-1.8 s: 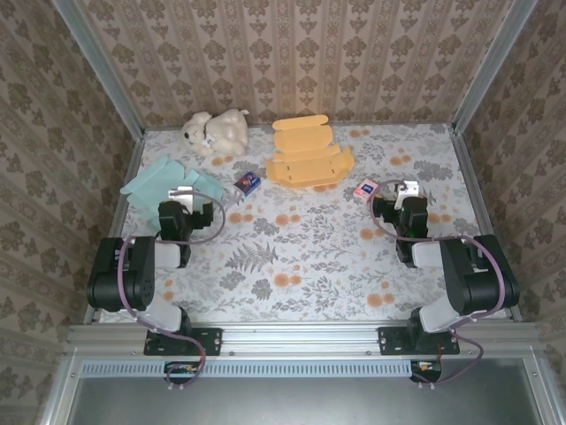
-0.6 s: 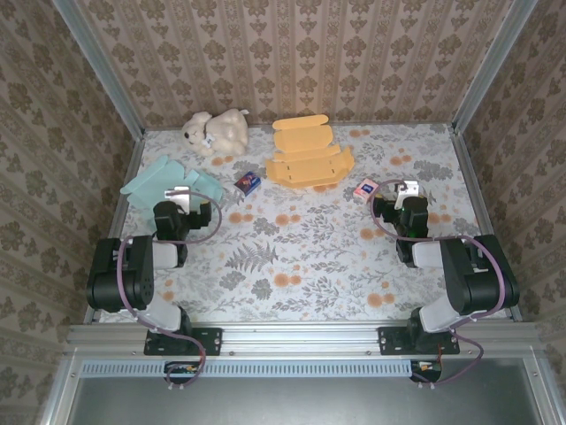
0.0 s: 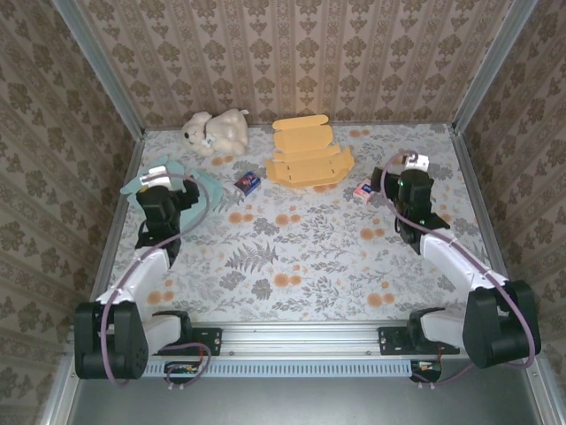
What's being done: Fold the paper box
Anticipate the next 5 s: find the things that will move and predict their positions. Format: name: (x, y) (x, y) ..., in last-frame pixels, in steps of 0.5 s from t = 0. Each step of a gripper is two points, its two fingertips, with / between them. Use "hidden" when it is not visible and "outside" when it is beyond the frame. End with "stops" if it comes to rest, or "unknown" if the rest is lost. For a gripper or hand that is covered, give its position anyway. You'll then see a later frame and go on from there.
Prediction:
orange paper box: (307, 155) (307, 155) (307, 155) (307, 155) (307, 155) (307, 155) (303, 149) (297, 123) (302, 153) (310, 199) (317, 244)
robot's left gripper: (153, 187)/(185, 178) (193, 199)/(223, 190) (210, 200)/(242, 195) (209, 198)/(241, 194) (206, 201)/(238, 197) (206, 200)/(238, 196) (206, 200)/(238, 196) (204, 197)/(236, 192) (193, 208)/(222, 201) (180, 224)/(205, 218) (212, 216)/(241, 212)
robot's right gripper: (382, 170)/(414, 177) (341, 185)/(363, 196) (330, 188)/(343, 199) (304, 183)/(315, 193) (296, 182)/(306, 193) (300, 177)/(306, 187) (306, 181)/(306, 181) (315, 156)/(316, 156) (319, 170)/(320, 170) (351, 201)/(351, 200) (325, 197)/(325, 196)

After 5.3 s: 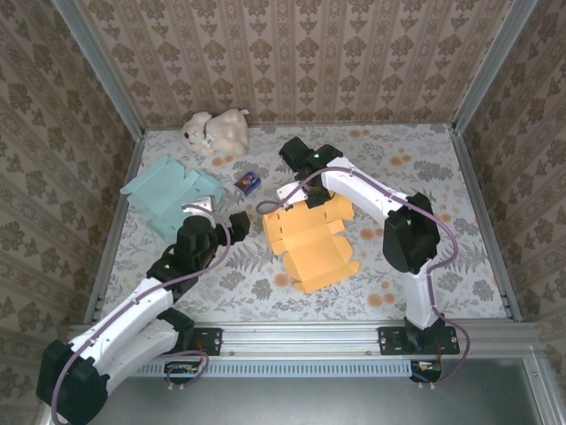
orange paper box: (311, 240) (311, 236) (311, 239) (311, 240) (311, 241) (311, 243) (311, 243) (308, 243) (306, 244) (301, 244) (294, 240)
robot's left gripper: (212, 217)/(241, 213) (207, 214)/(236, 208) (210, 215)/(240, 210) (212, 213)/(242, 208) (212, 213)/(242, 209) (212, 212)/(242, 208) (219, 207)/(249, 205) (237, 192)/(266, 194) (247, 193)/(275, 195) (249, 192)/(278, 192) (229, 188)/(258, 187)
robot's right gripper: (313, 196)/(312, 194) (312, 192)/(308, 180) (313, 198)/(310, 185) (313, 203)/(310, 192) (315, 206)/(312, 196) (316, 204)/(315, 198) (317, 201)/(317, 201) (317, 192)/(317, 192) (318, 196)/(318, 196) (318, 202)/(318, 201) (319, 201)/(319, 201)

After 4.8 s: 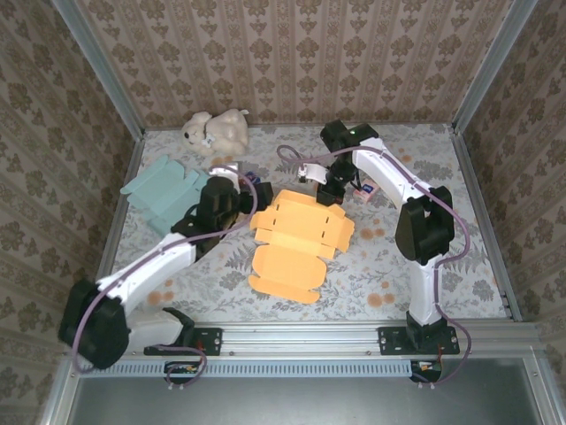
orange paper box: (296, 243) (292, 235) (291, 236) (290, 236) (290, 235) (290, 231) (290, 227) (290, 221) (287, 227) stops
robot's left gripper: (236, 186)/(266, 185) (251, 205)/(279, 209) (251, 211)/(277, 211) (251, 216)/(277, 216) (254, 220)/(279, 219) (266, 223)/(292, 224) (266, 220)/(293, 221) (228, 215)/(258, 214) (204, 228)/(233, 222) (200, 231)/(229, 224) (200, 234)/(227, 228)
robot's right gripper: (319, 204)/(319, 204) (319, 200)/(319, 200) (317, 202)/(317, 202) (316, 202)/(317, 202) (316, 201)/(316, 201) (318, 197)/(318, 197) (319, 197)/(319, 197) (315, 188)/(315, 188) (298, 195)/(298, 195) (294, 190)/(294, 190) (293, 195)/(293, 195)

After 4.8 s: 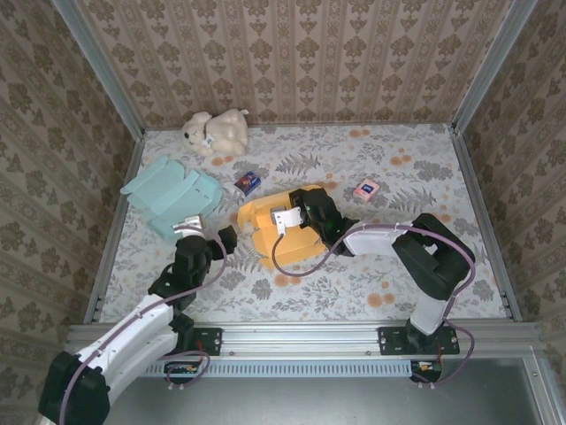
orange paper box: (285, 226) (289, 227) (294, 227) (295, 229) (295, 232) (295, 236) (296, 236) (300, 236) (300, 236) (303, 234) (301, 231)
robot's left gripper: (197, 233)/(226, 227) (211, 232)/(236, 230) (223, 227)/(246, 227) (224, 220)/(246, 220) (203, 228)/(226, 221) (192, 235)/(216, 225) (221, 234)/(243, 232) (236, 227)/(257, 229) (244, 225)/(262, 228) (250, 224)/(266, 228) (252, 224)/(267, 228)
robot's right gripper: (292, 194)/(292, 194) (297, 195)/(297, 195) stops

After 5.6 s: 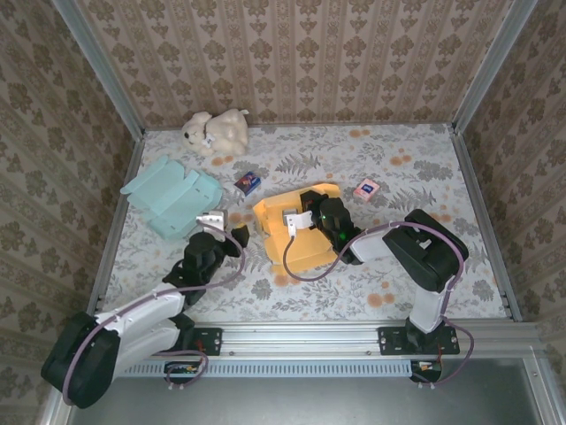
robot's left gripper: (226, 222)/(243, 224) (230, 228)/(246, 229) (244, 217)/(257, 220) (253, 215)/(265, 219) (253, 216)/(267, 222) (255, 219)/(270, 225) (253, 214)/(268, 220) (254, 209)/(267, 214) (261, 214)/(270, 219) (267, 215)/(276, 220) (269, 211)/(277, 215)

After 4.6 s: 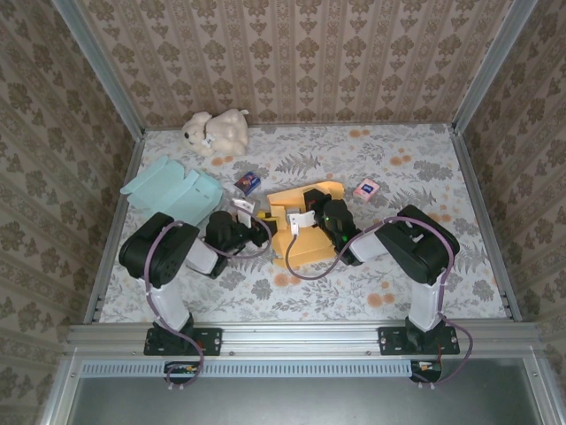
orange paper box: (305, 223) (305, 222) (306, 220) (306, 219) (304, 219) (294, 220) (290, 228) (291, 241) (291, 242) (290, 241) (287, 239)
robot's left gripper: (270, 215)/(278, 219) (269, 211)/(278, 215) (270, 207)/(280, 210) (272, 204)/(280, 206) (272, 202)/(273, 202) (274, 200)/(274, 200) (265, 203)/(266, 204) (277, 211)/(278, 211) (281, 212)/(281, 212) (282, 213)/(282, 213) (281, 207)/(281, 207)
robot's right gripper: (305, 192)/(305, 192) (305, 191)/(305, 191) (306, 190)/(306, 190) (307, 189)/(307, 189) (307, 188)/(307, 187) (303, 198)/(304, 187) (311, 191)/(319, 177) (307, 188)/(319, 182) (291, 208)/(301, 208) (283, 204)/(293, 205) (282, 199)/(291, 201)

